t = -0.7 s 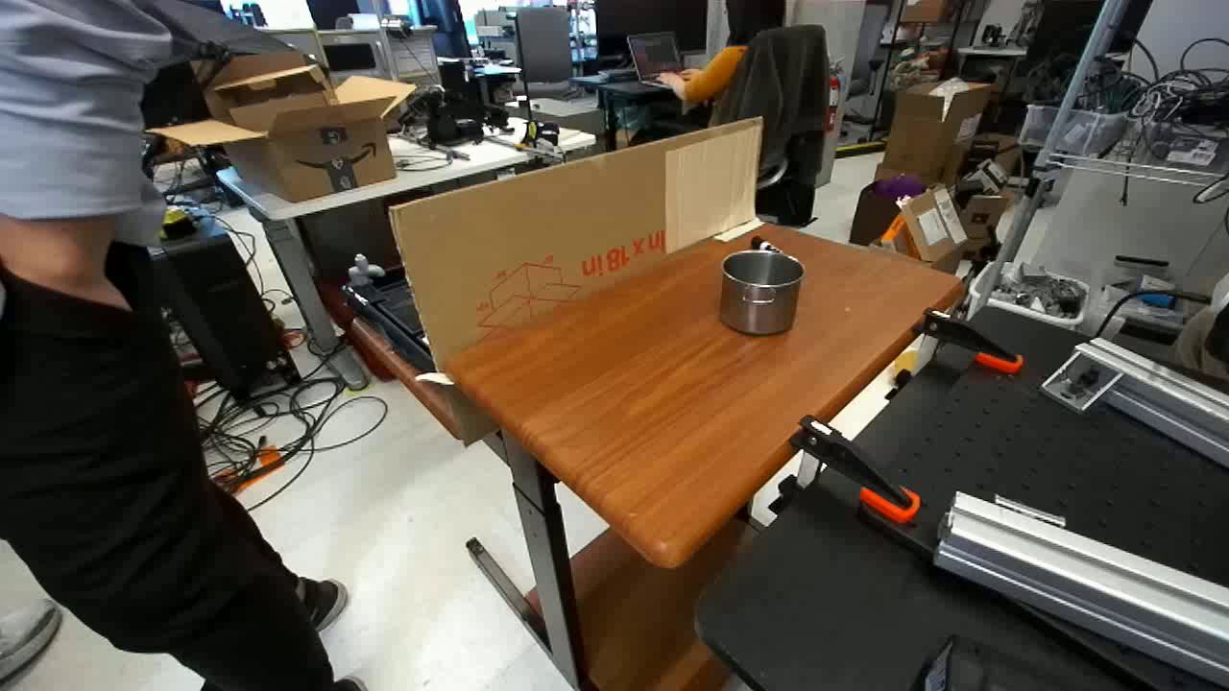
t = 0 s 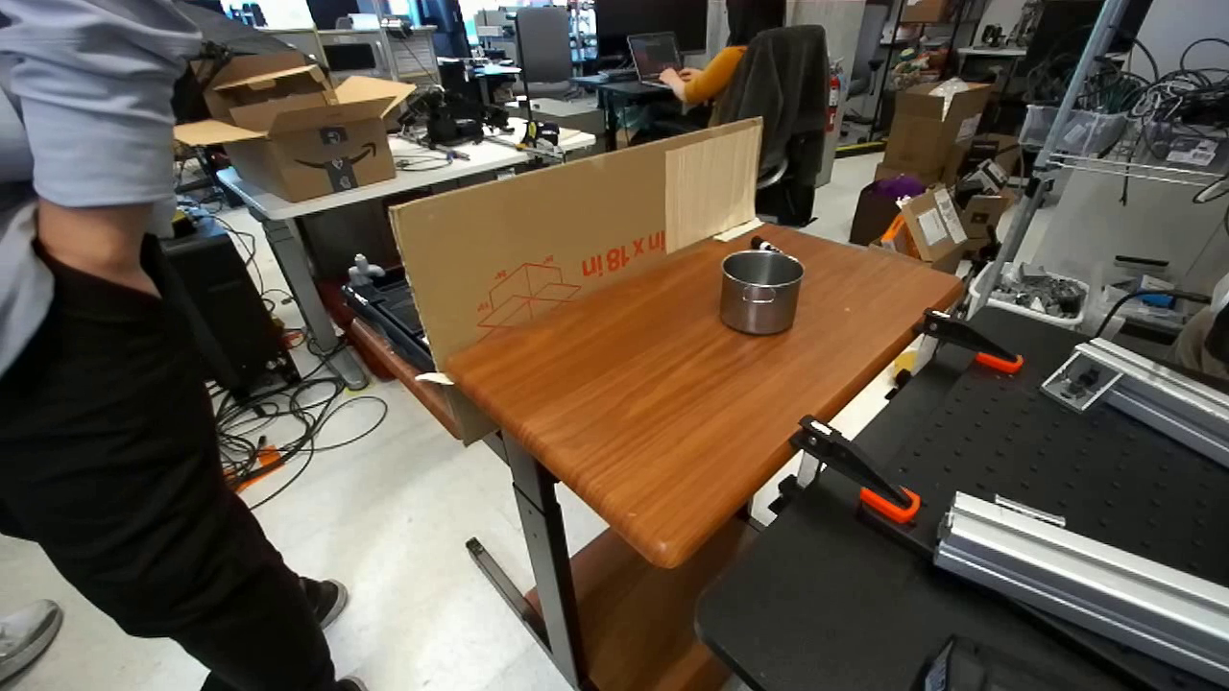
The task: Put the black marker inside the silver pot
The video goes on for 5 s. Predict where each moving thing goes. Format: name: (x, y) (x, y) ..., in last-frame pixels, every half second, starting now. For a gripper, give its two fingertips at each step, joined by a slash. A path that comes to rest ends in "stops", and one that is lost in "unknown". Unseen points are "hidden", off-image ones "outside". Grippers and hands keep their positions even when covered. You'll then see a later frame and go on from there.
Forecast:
black-capped white marker: (768, 250) (768, 250) (768, 250) (768, 250) (768, 250) (768, 250) (766, 248) (762, 244) (759, 235) (760, 210) (762, 185)
gripper: outside (872, 90)/(810, 85) (831, 157)/(773, 160) (824, 191)/(769, 196) (803, 219)/(749, 225) (791, 236)/(738, 242) (776, 246)/(734, 251) (757, 248)/(744, 250) (748, 220)/(736, 221) (730, 151)/(718, 151) (754, 145)/(741, 145)

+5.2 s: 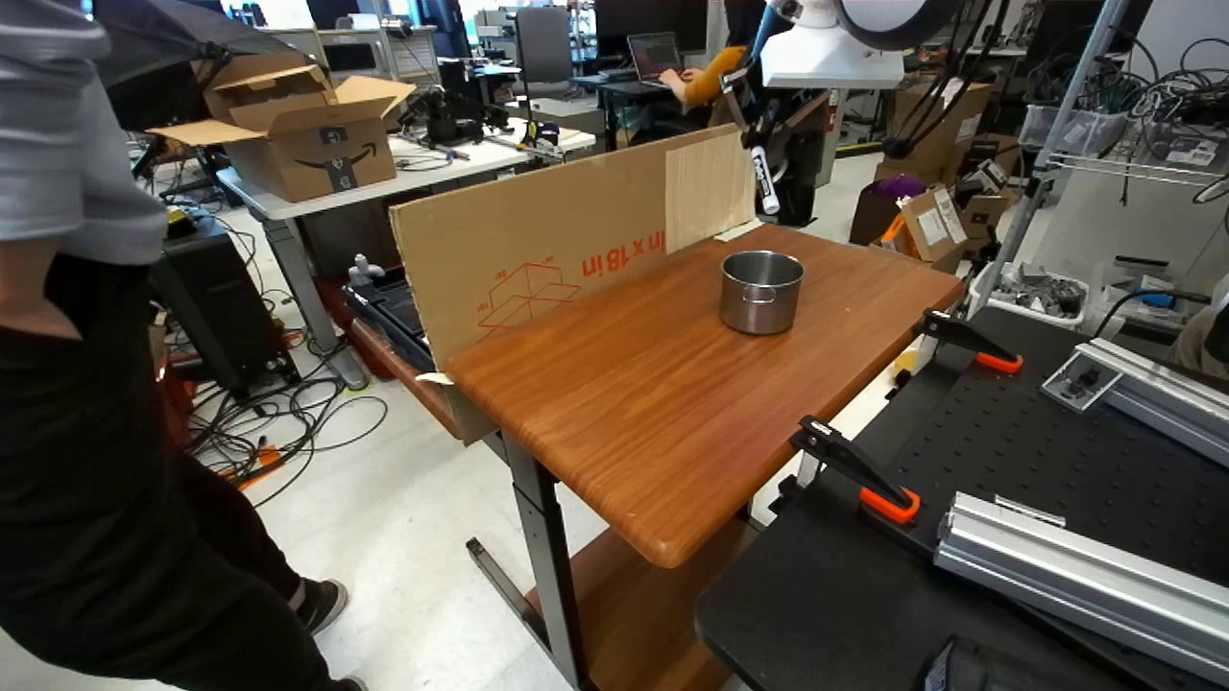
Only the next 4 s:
black-capped white marker: (762, 175) (753, 191) (750, 212) (755, 236) (756, 255) (756, 273) stops
gripper: (757, 143)/(745, 144) (742, 151)/(728, 152) (735, 176)/(721, 178) (743, 202)/(729, 205) (745, 220)/(732, 225) (751, 221)/(722, 233) (766, 205)/(706, 231) (764, 189)/(703, 213) (772, 157)/(709, 180)

